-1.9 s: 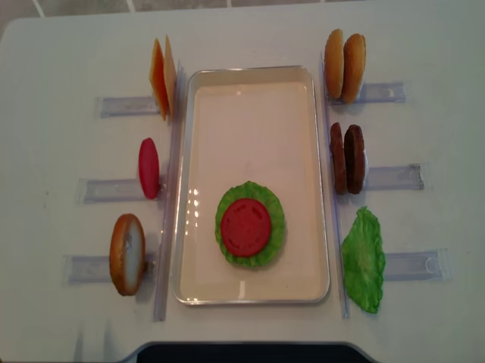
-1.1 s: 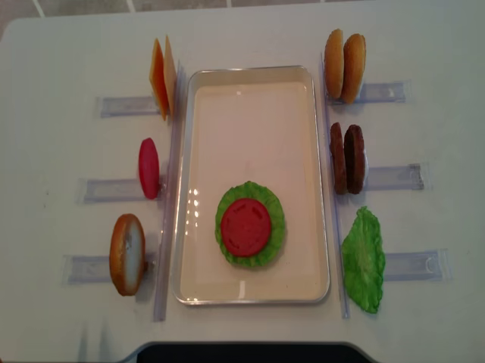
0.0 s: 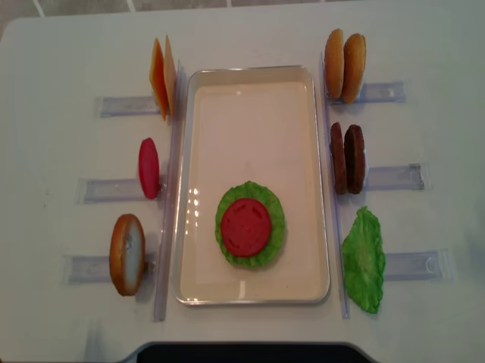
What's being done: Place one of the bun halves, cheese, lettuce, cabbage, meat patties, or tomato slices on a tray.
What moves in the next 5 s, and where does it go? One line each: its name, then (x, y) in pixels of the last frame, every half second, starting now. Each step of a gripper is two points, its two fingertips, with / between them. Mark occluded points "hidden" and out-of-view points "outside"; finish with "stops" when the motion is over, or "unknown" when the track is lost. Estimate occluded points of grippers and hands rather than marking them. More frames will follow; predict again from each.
black robot gripper: outside outside (470, 103)/(483, 109) (393, 128)/(435, 133) (341, 141)/(395, 145) (315, 147)/(371, 148) (304, 155)/(365, 152) (304, 154)/(362, 150) (309, 148)/(366, 145) (309, 149)/(366, 146) (307, 152)/(365, 149)

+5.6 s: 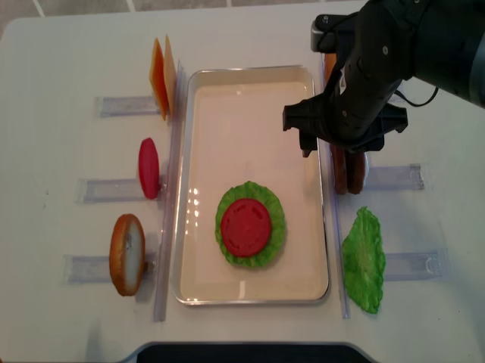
brown meat patty: (338, 158) (338, 158) (338, 158) (338, 158) (338, 158) (340, 158) (342, 142) (314, 162) (266, 205) (239, 210) (242, 214)
black robot gripper: (305, 157)/(363, 154) (305, 166)/(360, 161) (321, 159)/(352, 157) (331, 157)/(348, 155) (331, 162)/(346, 160) (333, 161)/(346, 160) (336, 143)/(350, 141) (311, 158)/(318, 158) (268, 195)/(262, 199) (242, 207)/(241, 211) (244, 209)/(243, 213)

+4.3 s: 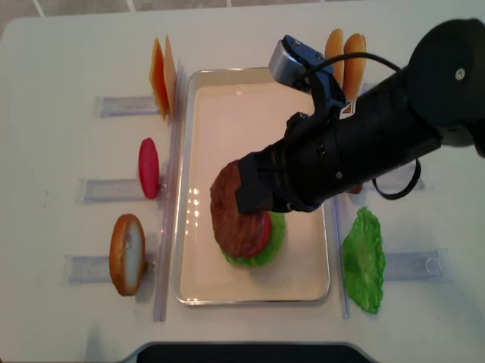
brown meat patty: (237, 209) (242, 212) (242, 216) (239, 217) (235, 213) (237, 211) (240, 213) (242, 217) (241, 222) (245, 226) (246, 226)
black robot gripper: (240, 206)/(239, 209) (244, 208)/(243, 212) (244, 210)/(244, 215) (242, 211)/(241, 215) (238, 208)/(237, 212) (240, 205)/(239, 210) (242, 207)/(242, 212) (243, 211)/(242, 215) (243, 216)/(242, 221) (236, 217)/(252, 224) (250, 179)/(269, 190)

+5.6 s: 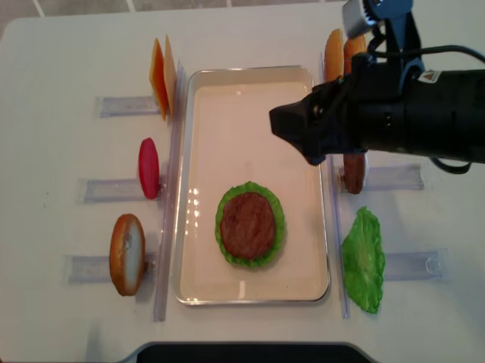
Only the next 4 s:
black robot gripper: (273, 123)/(292, 138) (359, 140)/(372, 153) (446, 156)/(453, 168) outside outside outside outside outside outside

